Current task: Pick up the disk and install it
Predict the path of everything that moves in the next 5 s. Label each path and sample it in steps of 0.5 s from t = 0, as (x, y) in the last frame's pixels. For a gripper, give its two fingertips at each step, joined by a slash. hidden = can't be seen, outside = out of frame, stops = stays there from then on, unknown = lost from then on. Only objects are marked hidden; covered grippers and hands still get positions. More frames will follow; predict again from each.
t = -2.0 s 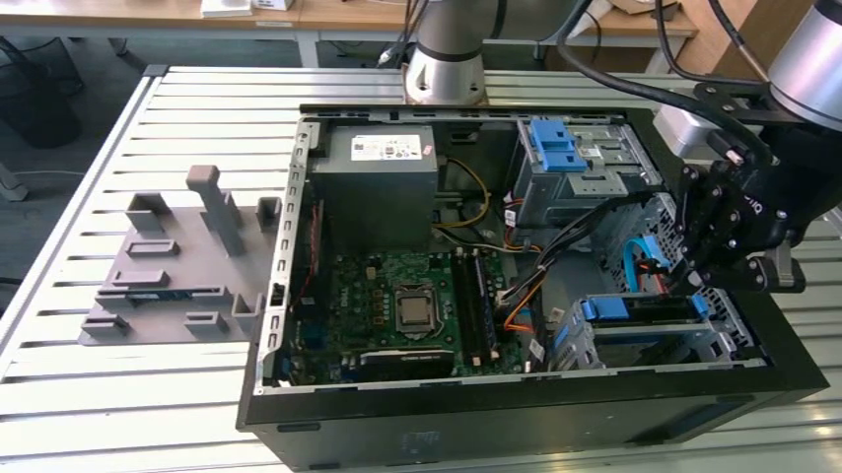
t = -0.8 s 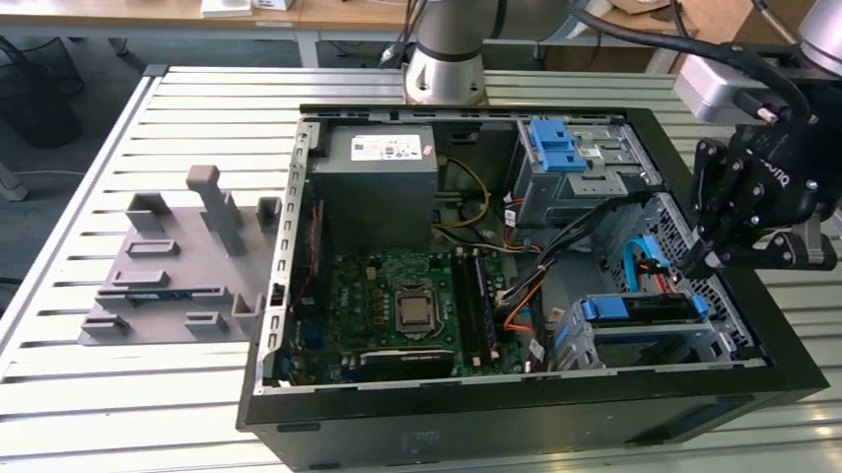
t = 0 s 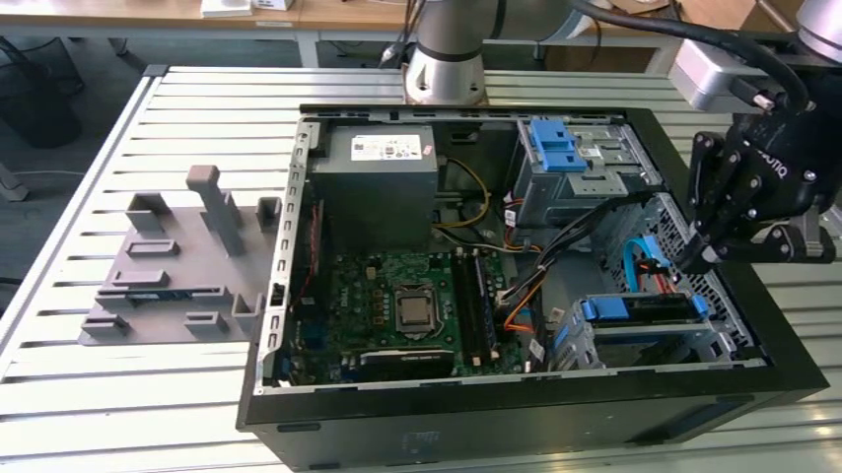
gripper: (691, 267)/(692, 268) (692, 262)/(692, 262) (677, 261)/(678, 261) (671, 261)/(671, 261) (671, 260)/(671, 261) (667, 258)/(670, 265) (663, 256)/(670, 270) (657, 251)/(668, 273) (653, 254)/(664, 276) (650, 256)/(660, 278) (648, 257)/(657, 277)

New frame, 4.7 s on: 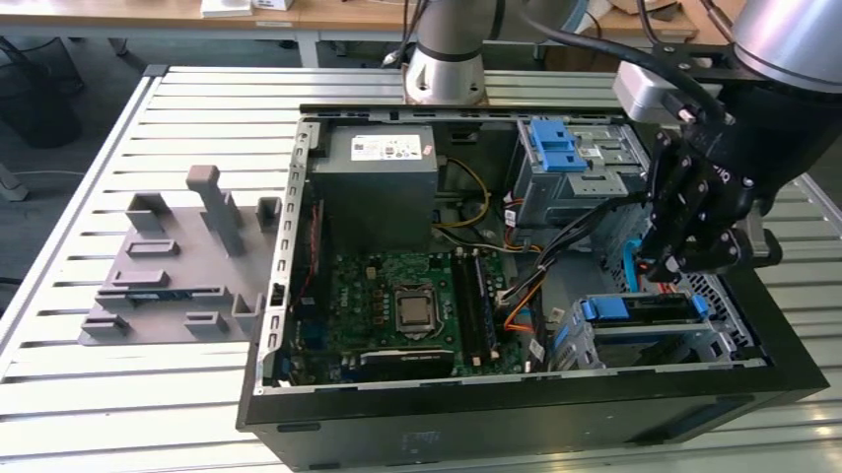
gripper: (649, 256)/(659, 278) (650, 262)/(654, 272) (653, 264)/(656, 271) (654, 271)/(657, 278) (650, 271)/(653, 278) (647, 278)/(650, 285) (646, 279)/(649, 287) (646, 279)/(649, 287) (646, 279)/(650, 287) (651, 266)/(657, 281) (656, 255)/(663, 270)

